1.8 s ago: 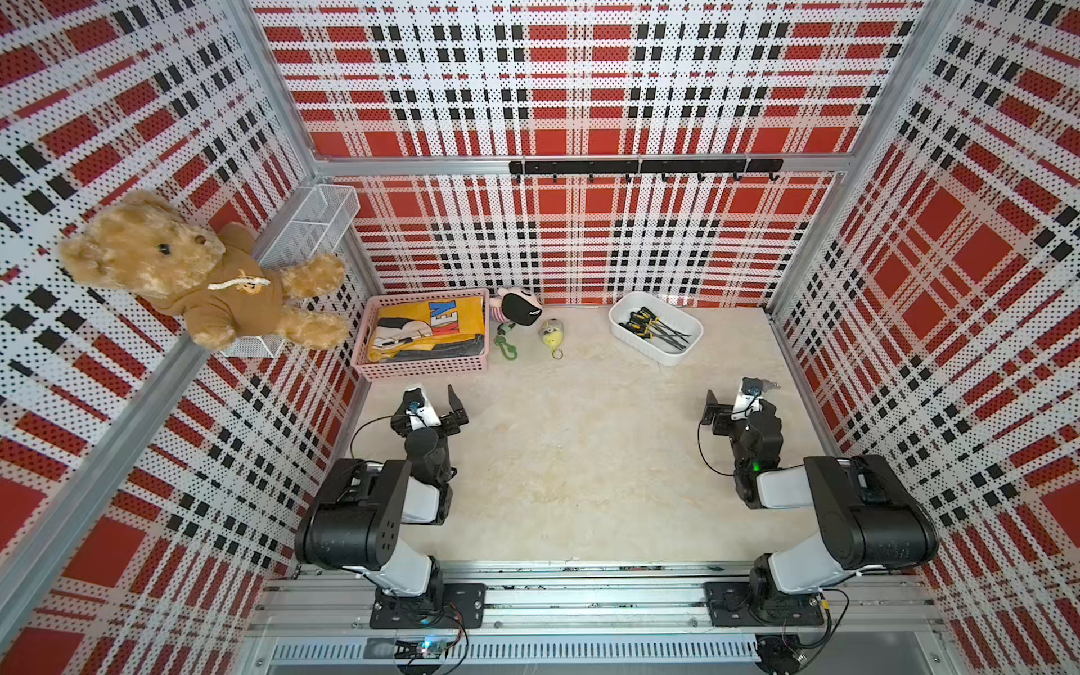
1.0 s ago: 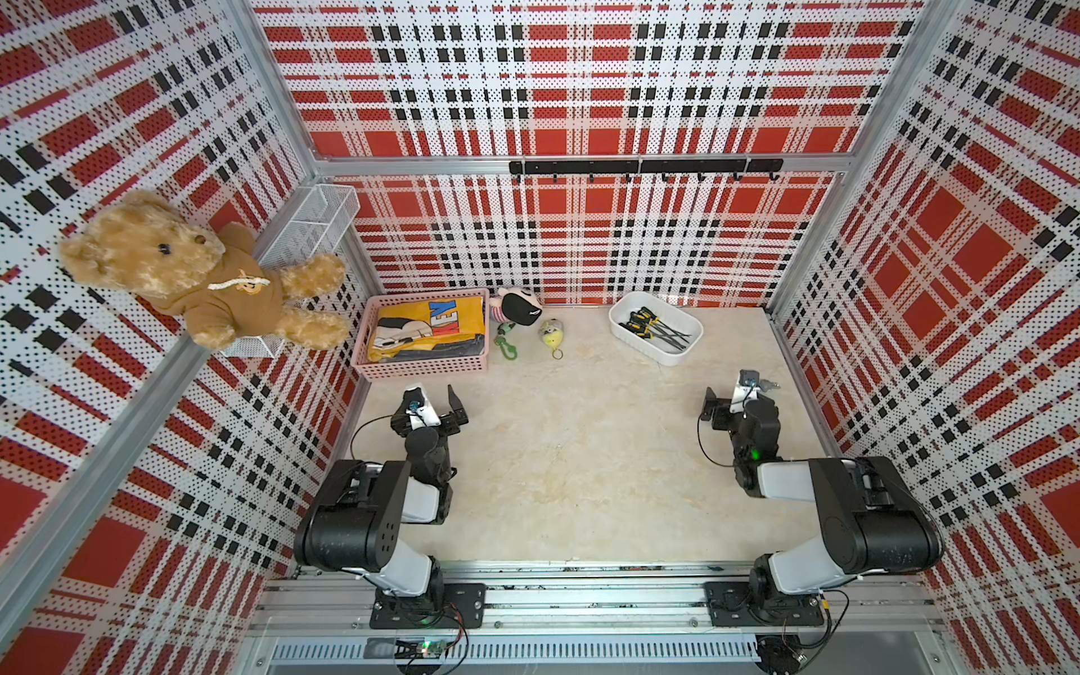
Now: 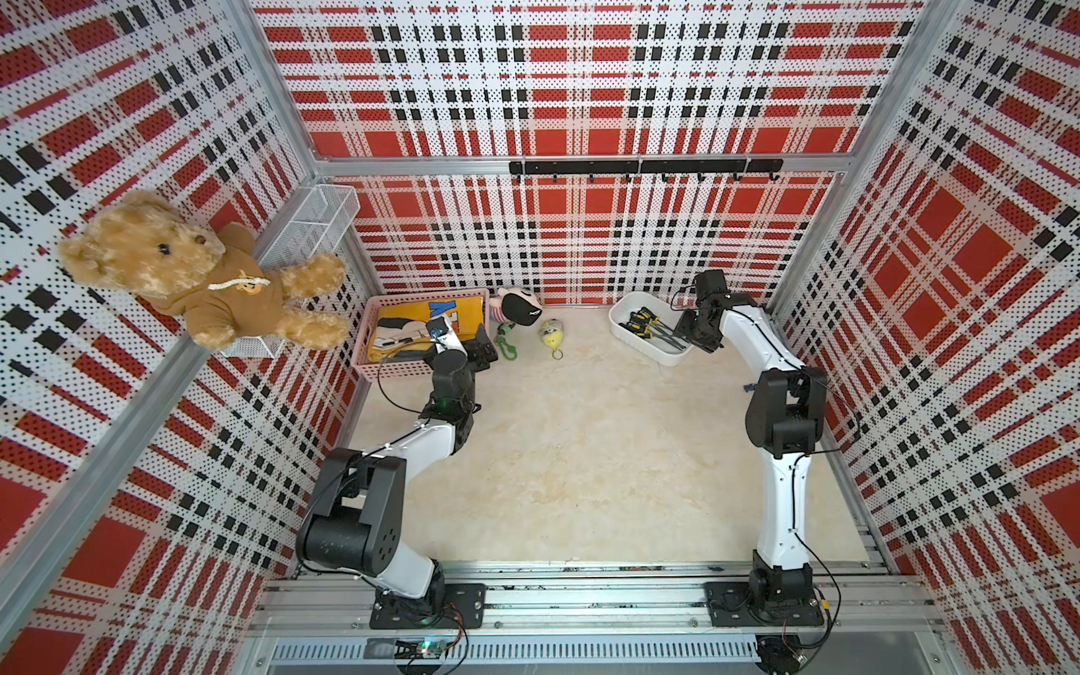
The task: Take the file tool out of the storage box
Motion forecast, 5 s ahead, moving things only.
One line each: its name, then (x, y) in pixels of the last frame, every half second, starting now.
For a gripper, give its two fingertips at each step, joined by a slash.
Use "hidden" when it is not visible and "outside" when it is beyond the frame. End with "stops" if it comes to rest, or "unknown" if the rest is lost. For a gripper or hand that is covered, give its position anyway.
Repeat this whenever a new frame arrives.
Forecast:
white storage box: (653, 329) (649, 332) (637, 352) (633, 362) (634, 363) (634, 363) (634, 365) (629, 371) (607, 386) (556, 403) (505, 412)
file with black and yellow handle: (655, 331) (652, 333) (639, 354) (634, 366) (634, 366) (634, 366) (634, 369) (627, 377) (605, 394) (555, 412) (504, 421)
file with black and yellow handle: (650, 336) (646, 338) (632, 358) (627, 370) (628, 371) (628, 371) (627, 374) (620, 382) (596, 399) (546, 417) (496, 425)
file with black and yellow handle: (648, 334) (644, 337) (632, 357) (627, 368) (628, 370) (628, 370) (627, 372) (620, 379) (595, 394) (544, 412) (494, 421)
file with black and yellow handle: (646, 334) (643, 337) (630, 357) (626, 368) (626, 370) (626, 370) (625, 372) (618, 378) (593, 393) (543, 409) (492, 417)
file with black and yellow handle: (645, 337) (642, 340) (629, 361) (624, 373) (624, 375) (624, 375) (622, 378) (615, 384) (590, 398) (541, 415) (489, 424)
robot's left gripper: (443, 339)/(481, 327) (451, 347)/(488, 335) (461, 341)/(498, 331) (519, 325)/(553, 320) (578, 347)/(607, 335) (590, 376)/(614, 364) (594, 371)/(604, 367) (588, 367)/(593, 365) (573, 367)/(576, 367) (525, 384)/(529, 384) (456, 398)/(460, 398)
robot's right gripper: (680, 334)/(701, 344) (687, 350)/(694, 354) (673, 375)/(680, 378) (659, 365)/(686, 377) (699, 339)/(729, 351) (700, 357)/(730, 368) (696, 359)/(725, 370) (693, 362)/(721, 372) (689, 359)/(717, 370) (665, 362)/(692, 371) (653, 360)/(678, 370)

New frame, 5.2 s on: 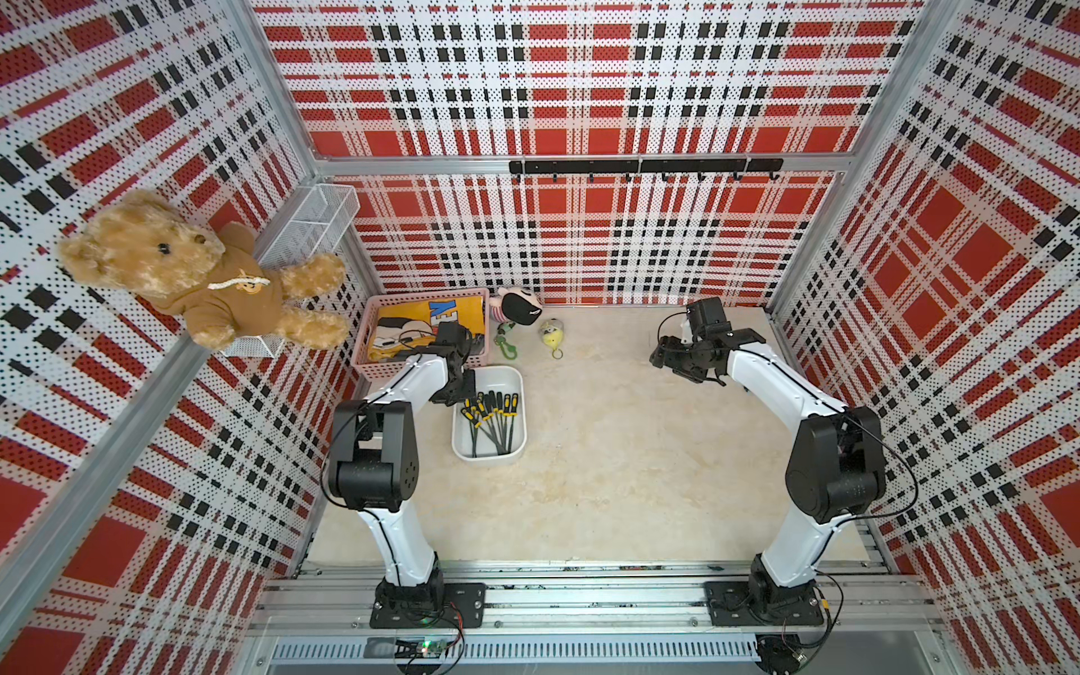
file with black and yellow handle: (488, 422) (486, 420) (486, 420) (486, 420) (486, 420) (486, 420) (488, 418) (518, 374) (550, 407) (548, 415) (548, 417)
robot's left gripper: (455, 397)/(458, 397) (453, 391)/(460, 391) (454, 365)/(469, 361) (478, 390)/(489, 386) (472, 399)/(484, 395) (475, 403)/(486, 400) (479, 400)/(483, 399) (513, 338)/(518, 337) (547, 381)/(552, 381) (547, 393)/(552, 393) (545, 392)/(553, 392)
robot's right gripper: (650, 359)/(675, 370) (625, 351)/(652, 358) (587, 342)/(612, 343) (590, 349)/(616, 350) (592, 360)/(618, 360) (594, 368)/(620, 368) (595, 367)/(620, 368) (598, 363)/(624, 364) (612, 365)/(638, 368) stops

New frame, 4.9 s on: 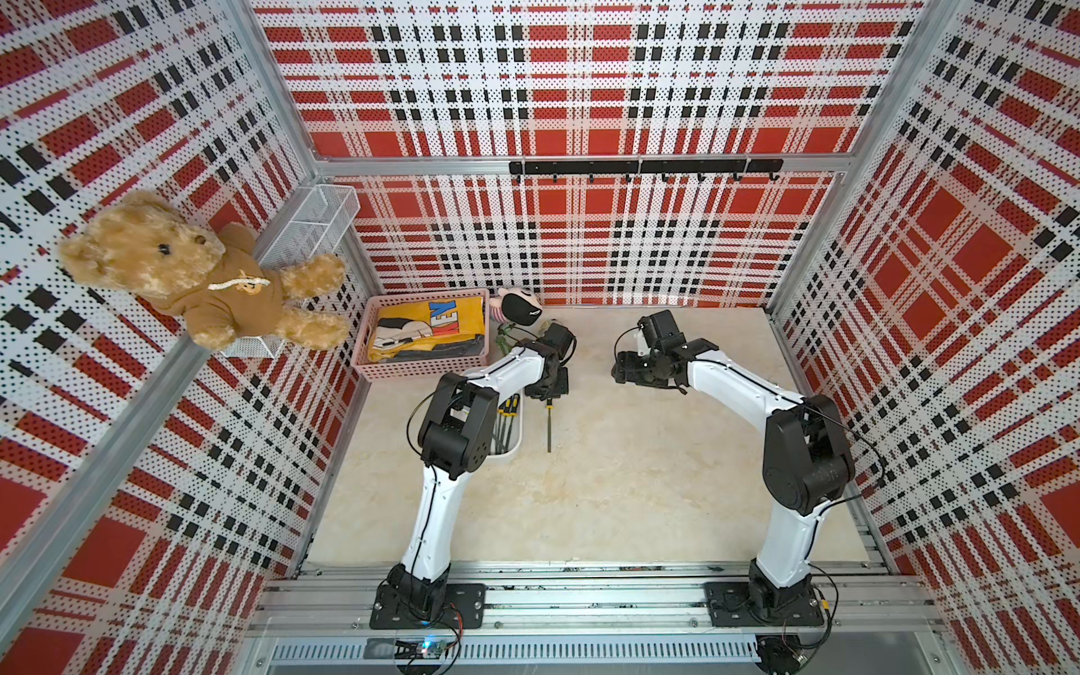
file with black and yellow handle: hidden hidden (479, 422) (479, 422) (479, 422) (480, 420) (492, 413) (537, 405) (565, 408) stops
robot's left gripper: (546, 393)/(552, 392) (545, 381)/(556, 380) (503, 368)/(516, 365) (467, 408)/(480, 402) (463, 416)/(475, 409) (467, 412)/(473, 409) (476, 384)/(482, 381) (560, 346)/(567, 345) (563, 387)/(569, 387) stops

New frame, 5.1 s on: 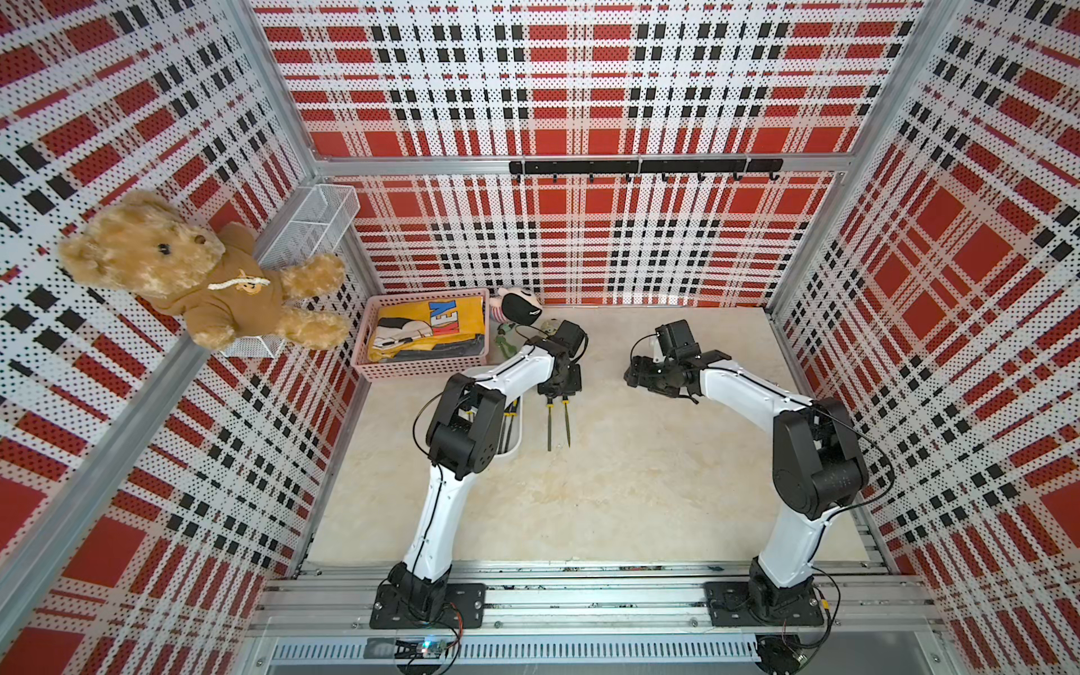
file with black and yellow handle: hidden hidden (476, 420) (476, 420) (476, 420) (476, 420) (477, 420) (478, 417) (478, 406) (522, 378) (562, 396)
robot's left gripper: (560, 391)/(569, 390) (557, 376)/(571, 374) (471, 372)/(483, 369) (470, 388)/(481, 385) (475, 397)/(484, 395) (478, 403)/(486, 401) (475, 403)/(486, 401) (475, 406)/(485, 404) (478, 399)/(482, 398) (537, 356)/(542, 355) (573, 384)/(578, 384)

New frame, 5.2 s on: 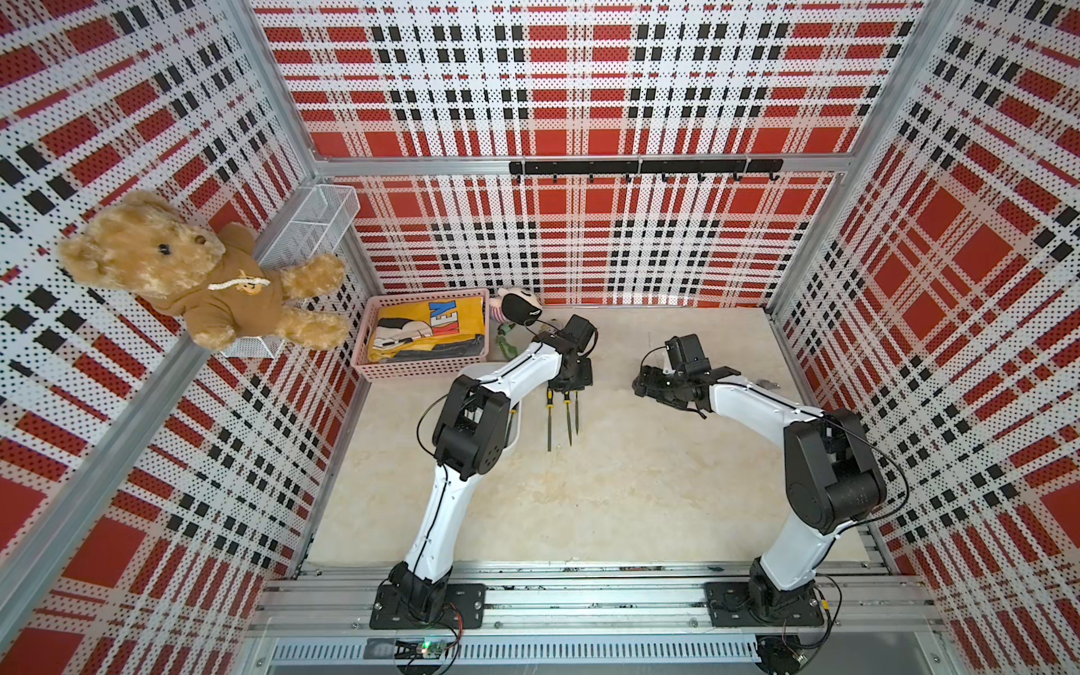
file with black and yellow handle: hidden hidden hidden hidden hidden (472, 412) (472, 413) (476, 412) (483, 410) (490, 400) (515, 361)
robot's left gripper: (575, 385)/(580, 384) (577, 393)/(581, 392) (575, 393)/(584, 392) (579, 372)/(589, 371) (494, 363)/(505, 360) (472, 392)/(482, 389) (464, 393)/(474, 390) (473, 388)/(482, 386) (478, 389)/(487, 387) (480, 382)/(484, 381) (508, 344)/(513, 343)

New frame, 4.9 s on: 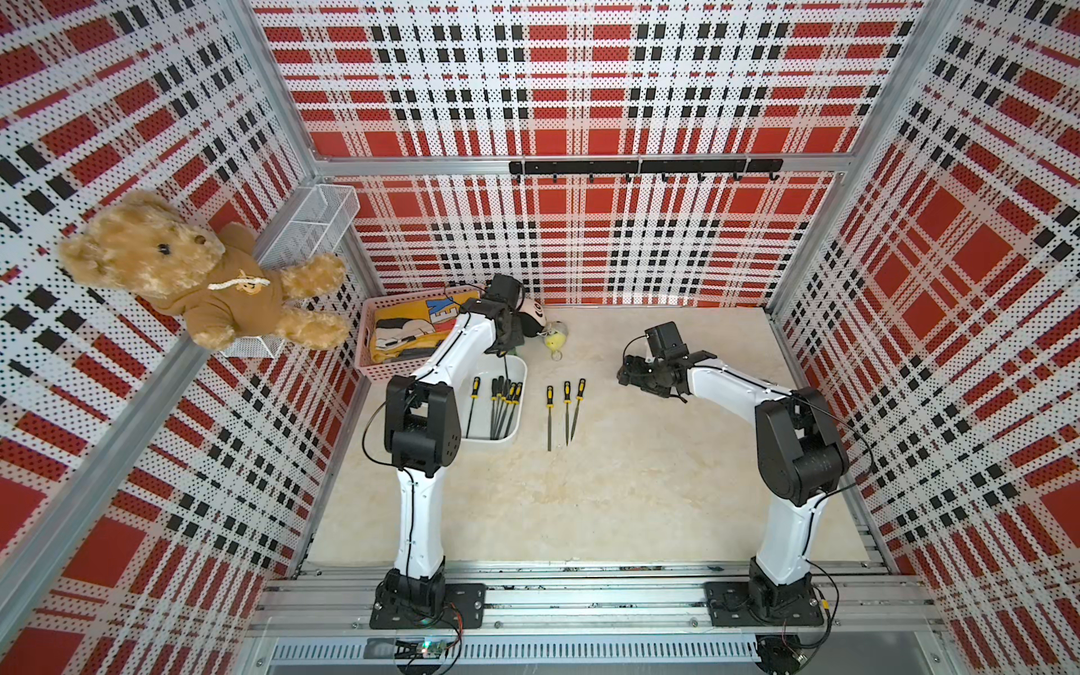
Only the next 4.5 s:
file with black and yellow handle: (506, 358) (567, 382) (592, 406) stops
robot's left gripper: (501, 344)/(506, 343) (575, 365)/(580, 365) (592, 391)/(598, 390) (593, 392)/(598, 392) (591, 391)/(601, 390) (571, 352)/(582, 350) (479, 369)/(490, 367) (476, 383)/(485, 381) (468, 390)/(479, 388) (472, 390)/(475, 389)
robot's right gripper: (619, 375)/(646, 384) (635, 378)/(662, 388) (638, 381)/(666, 391) (639, 381)/(667, 391) (639, 381)/(667, 391) (637, 380)/(665, 390) (628, 377)/(656, 387) stops

